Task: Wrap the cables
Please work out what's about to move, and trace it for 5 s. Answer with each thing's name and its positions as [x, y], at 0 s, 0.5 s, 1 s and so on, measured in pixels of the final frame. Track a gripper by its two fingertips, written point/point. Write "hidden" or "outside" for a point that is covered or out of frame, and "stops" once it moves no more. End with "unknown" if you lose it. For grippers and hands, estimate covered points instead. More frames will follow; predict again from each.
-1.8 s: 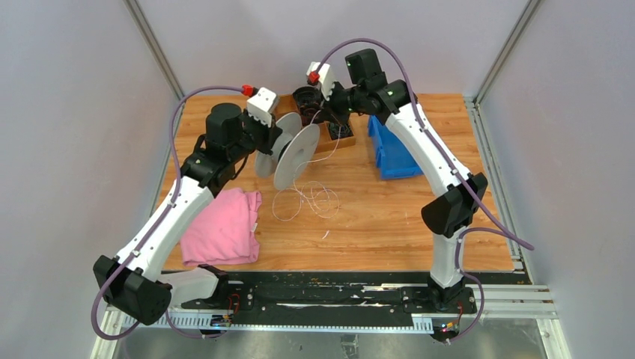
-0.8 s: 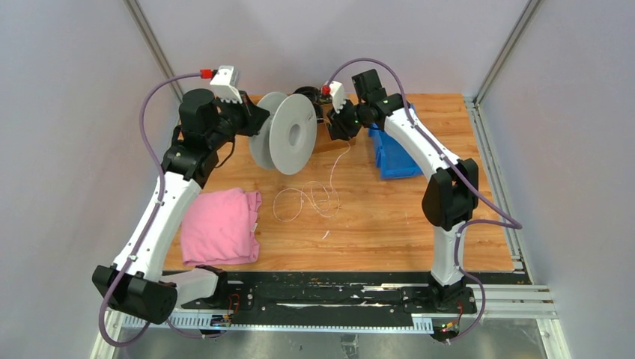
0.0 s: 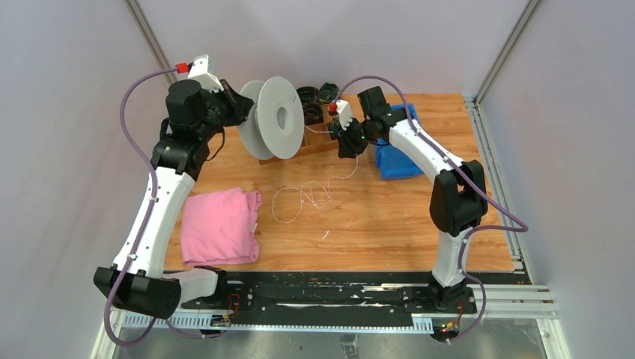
light grey spool: [271, 118] [270, 118] [270, 120] [271, 120] [270, 121] [269, 122] [268, 122] [265, 121] [264, 124] [268, 136] [270, 140]
thin white cable: [314, 189] [312, 189] [312, 188] [310, 189] [309, 189] [306, 192] [303, 194] [302, 195] [298, 198] [295, 199] [298, 191]
robot's left gripper: [251, 100]/[252, 100] [250, 100]/[250, 100] [250, 102]/[250, 102] [251, 102]/[251, 102] [251, 103]/[251, 103] [250, 104]/[250, 104] [249, 104]/[249, 104] [245, 105]/[245, 105] [242, 106]/[242, 106] [255, 120]/[255, 120] [259, 118]/[259, 118]
robot's right gripper: [340, 156]/[343, 152] [335, 158]/[342, 150] [328, 158]/[337, 150] [319, 150]/[331, 144] [313, 152]/[325, 146] [313, 156]/[325, 150] [313, 178]/[314, 177] [297, 200]/[297, 199] [283, 217]/[283, 217] [273, 185]/[273, 184] [288, 143]/[289, 143]

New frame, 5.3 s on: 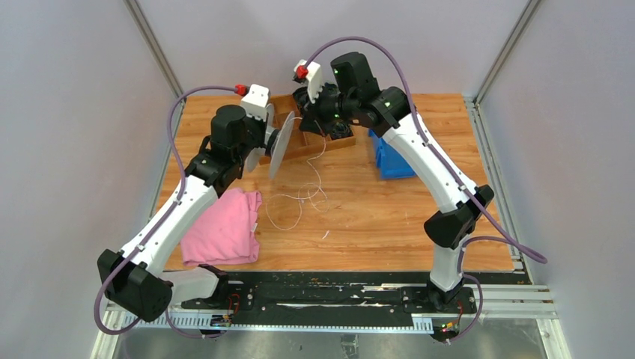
light grey spool: [272, 142] [276, 145] [281, 145] [283, 143] [281, 141] [279, 137] [271, 132] [271, 131] [274, 132] [268, 126] [259, 119]
thin white cable: [302, 186] [307, 186] [310, 187] [312, 193] [315, 198] [320, 202] [318, 200] [316, 196] [316, 195] [314, 202] [310, 212]
robot's left gripper: [263, 121]/[263, 121] [268, 125]/[268, 125] [272, 123]/[272, 123] [271, 121]/[271, 121] [266, 119]/[266, 119] [262, 118]/[262, 118] [250, 114]/[250, 114] [252, 114]/[252, 114] [256, 115]/[256, 115] [255, 114]/[255, 114] [240, 105]/[240, 105]
robot's right gripper: [300, 128]/[300, 128] [308, 111]/[308, 111] [315, 116]/[316, 116] [324, 140]/[325, 139] [316, 161]/[320, 159] [312, 167]/[314, 166] [296, 186]/[296, 186] [303, 173]/[305, 170] [315, 173]/[324, 168] [320, 180]/[320, 180] [299, 205]/[300, 205]

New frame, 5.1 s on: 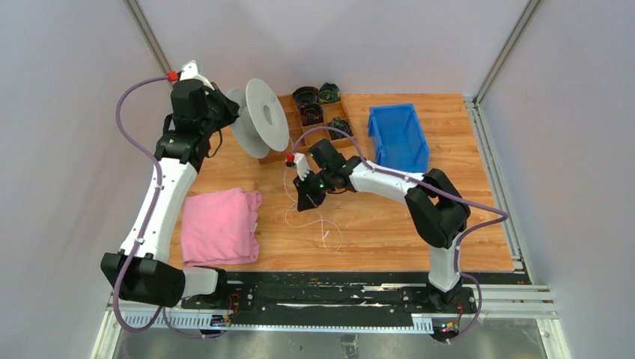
light grey spool: [258, 118] [251, 113] [248, 114] [257, 126] [272, 141] [276, 143] [280, 144] [280, 142] [275, 137] [269, 133] [268, 133]
thin white cable: [310, 213] [309, 216] [309, 223] [307, 219] [308, 210] [323, 205] [337, 200] [343, 199] [342, 202] stops
robot's left gripper: [237, 104]/[237, 104] [228, 100]/[228, 100] [222, 97]/[222, 97] [247, 114]/[247, 114] [265, 125]/[265, 125] [271, 131]/[271, 131] [272, 128]/[272, 128] [268, 124]/[268, 124] [261, 118]/[261, 118] [252, 113]/[252, 113] [252, 114]/[252, 114]
robot's right gripper: [299, 209]/[299, 209] [301, 221]/[301, 220] [290, 232]/[290, 232] [283, 192]/[283, 192] [294, 127]/[294, 126] [313, 105]/[314, 104] [320, 127]/[321, 126] [316, 156]/[316, 156] [316, 172]/[317, 171] [306, 200]/[308, 198] [307, 186]/[315, 177]

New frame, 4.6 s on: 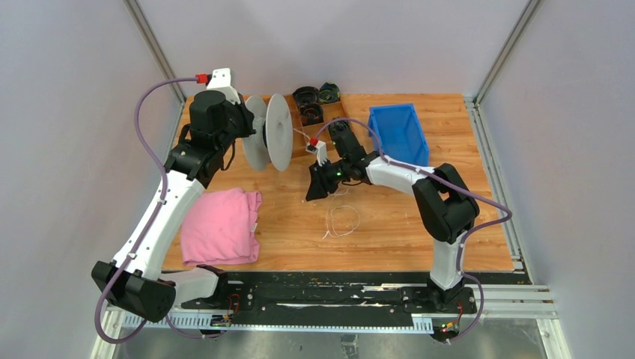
light grey spool: [267, 132] [268, 133] [266, 131] [265, 130] [264, 132] [263, 134] [262, 136] [266, 140] [279, 146] stops
thin white cable: [337, 202] [337, 201] [335, 200] [333, 199] [317, 205] [301, 210] [285, 216] [308, 183] [313, 157] [322, 155] [320, 167]
robot's left gripper: [251, 113]/[251, 113] [252, 114]/[252, 114] [253, 115]/[253, 115] [249, 112]/[249, 112] [244, 109]/[244, 109] [237, 107]/[237, 107] [247, 118]/[247, 118] [254, 122]/[254, 122] [270, 126]/[270, 126] stops
robot's right gripper: [306, 199]/[309, 196] [309, 185]/[318, 177] [318, 184]/[325, 177] [325, 200]/[325, 199] [308, 228]/[309, 228] [288, 236]/[288, 235] [272, 201]/[272, 200] [285, 139]/[285, 138] [301, 111]/[301, 111] [317, 114]/[317, 113] [321, 135]/[321, 135]

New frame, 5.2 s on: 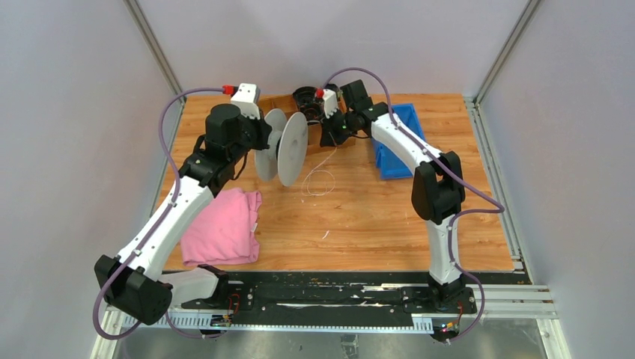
light grey spool: [281, 147] [280, 146] [280, 146] [279, 145] [279, 144] [276, 140] [273, 132] [264, 127] [262, 131] [263, 138] [268, 146]
thin white cable: [319, 172] [319, 166] [320, 161] [320, 160] [319, 159] [318, 162] [307, 169] [301, 201] [284, 214] [281, 199] [290, 157]
robot's left gripper: [270, 126]/[270, 126] [268, 125]/[268, 125] [268, 125]/[268, 125] [268, 125]/[268, 125] [267, 123]/[267, 123] [265, 121]/[265, 121] [258, 113]/[258, 113] [246, 110]/[246, 110] [243, 115]/[243, 115] [251, 124]/[251, 124] [259, 128]/[259, 128]
robot's right gripper: [321, 145]/[322, 144] [318, 156]/[322, 152] [319, 145]/[328, 139] [320, 158]/[329, 154] [314, 169]/[323, 168] [304, 177]/[306, 177] [304, 194]/[304, 194] [299, 224]/[299, 224] [284, 231]/[284, 231] [276, 181]/[276, 181] [291, 133]/[291, 132]

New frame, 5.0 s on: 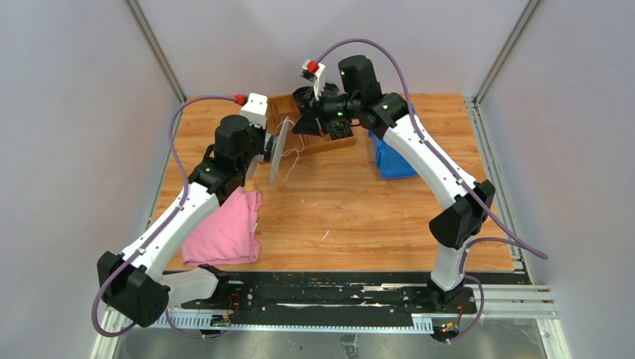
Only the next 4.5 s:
light grey spool: [269, 147] [274, 150] [278, 151] [280, 152] [279, 153] [279, 149] [281, 148] [282, 147] [280, 145] [271, 139]
thin white cable: [291, 153] [302, 150] [309, 150] [316, 161] [320, 170] [311, 164] [320, 169] [314, 165] [310, 167] [305, 173]
robot's left gripper: [260, 128]/[260, 128] [266, 130]/[266, 130] [271, 133]/[271, 133] [272, 131]/[272, 131] [272, 133]/[272, 133] [269, 127]/[269, 127] [271, 127]/[271, 127] [271, 126]/[271, 126] [269, 125]/[269, 125] [253, 117]/[253, 117]
robot's right gripper: [293, 131]/[293, 130] [306, 112]/[306, 112] [314, 114]/[315, 114] [315, 124]/[315, 124] [322, 135]/[323, 134] [320, 154]/[327, 149] [315, 162]/[320, 157] [308, 173]/[312, 168] [307, 180]/[308, 179] [311, 203]/[311, 202]

